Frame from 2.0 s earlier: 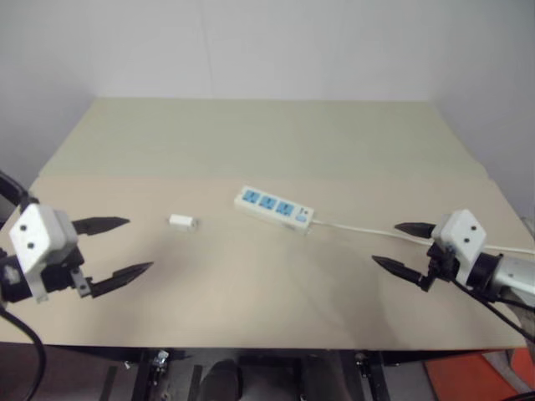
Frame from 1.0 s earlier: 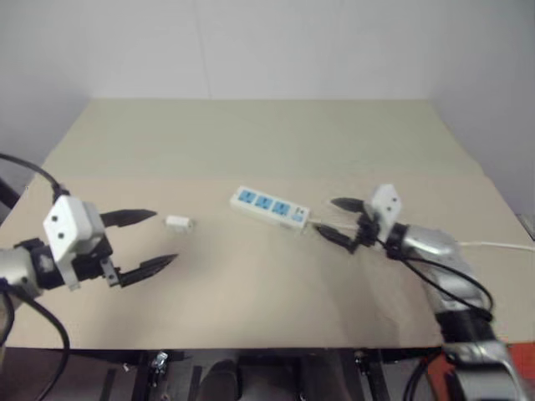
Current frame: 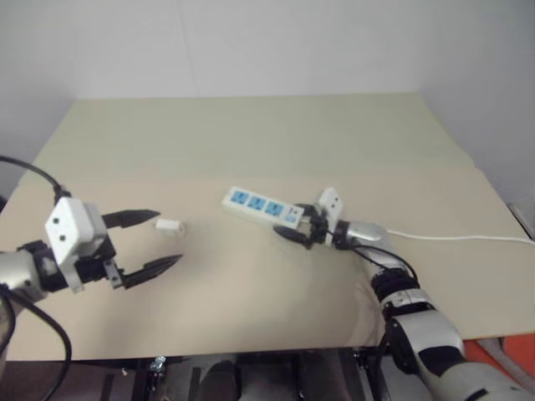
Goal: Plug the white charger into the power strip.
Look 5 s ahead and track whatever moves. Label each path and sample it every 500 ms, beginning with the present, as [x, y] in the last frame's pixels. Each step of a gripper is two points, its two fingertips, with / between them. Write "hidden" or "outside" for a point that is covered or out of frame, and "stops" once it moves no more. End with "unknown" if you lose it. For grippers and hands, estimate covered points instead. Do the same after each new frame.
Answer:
white power strip with blue sockets: [263, 210] [257, 223] [251, 247] [247, 255] [246, 254] [247, 253] [248, 251] [249, 251] [249, 252] [247, 255] [246, 257]
white charger: [170, 226] [166, 227] [164, 229] [163, 230] [163, 230] [164, 229] [166, 229] [168, 227] [178, 221] [223, 199] [268, 176]
left gripper: [160, 213]/[183, 255] [159, 210]/[180, 252] [153, 197]/[162, 238] [155, 189]/[150, 222] [169, 199]/[157, 229] [174, 210]/[159, 239] [179, 221]/[165, 248] [178, 224]/[172, 242] [187, 219]/[186, 232] [233, 189]/[236, 203] [279, 159]/[285, 175]
right gripper: [289, 206]/[273, 227] [284, 217]/[272, 241] [280, 236]/[272, 265] [277, 242]/[269, 273] [276, 242]/[267, 272] [277, 242]/[268, 271] [278, 242]/[268, 271] [279, 242]/[269, 271] [279, 242]/[269, 271] [277, 243]/[269, 273] [275, 244]/[269, 276]

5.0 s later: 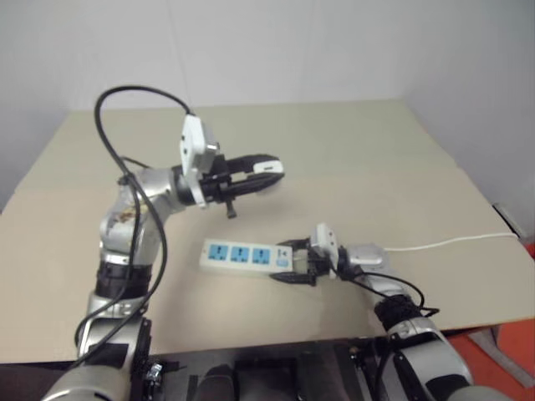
white power strip with blue sockets: [246, 257] [246, 268] stops
white charger: [268, 176] [265, 183] [252, 215] [255, 239] [264, 249] [261, 254] [261, 256] [262, 257] stops
left gripper: [279, 159]/[285, 175] [277, 164]/[282, 182] [267, 196]/[268, 212] [268, 225]/[270, 240] [278, 234]/[279, 250] [274, 240]/[274, 254] [273, 243]/[274, 257] [275, 243]/[275, 258] stops

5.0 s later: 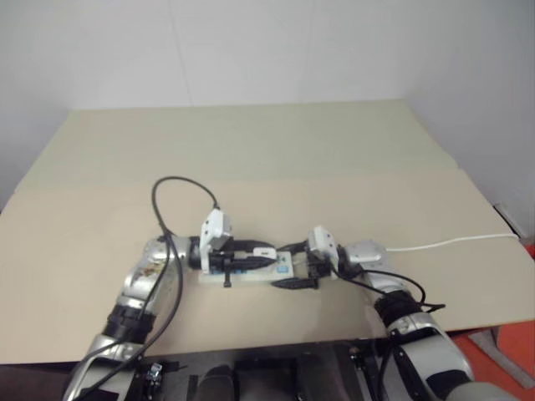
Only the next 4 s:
white power strip with blue sockets: [246, 270] [244, 270] [243, 271] [242, 271] [243, 271] [244, 270] [246, 268] [251, 265] [256, 261]
left gripper: [276, 246]/[277, 261] [272, 249]/[273, 264] [268, 252]/[270, 266] [265, 253]/[267, 270] [262, 252]/[264, 277] [259, 252]/[262, 285] [244, 249]/[246, 286] [211, 242]/[211, 280] [178, 235]/[176, 274]
right gripper: [273, 251]/[270, 284] [272, 252]/[269, 285] [271, 253]/[267, 286] [270, 253]/[267, 286] [271, 252]/[268, 286] [272, 252]/[269, 285] [286, 249]/[283, 282] [320, 243]/[316, 276] [354, 237]/[349, 270]

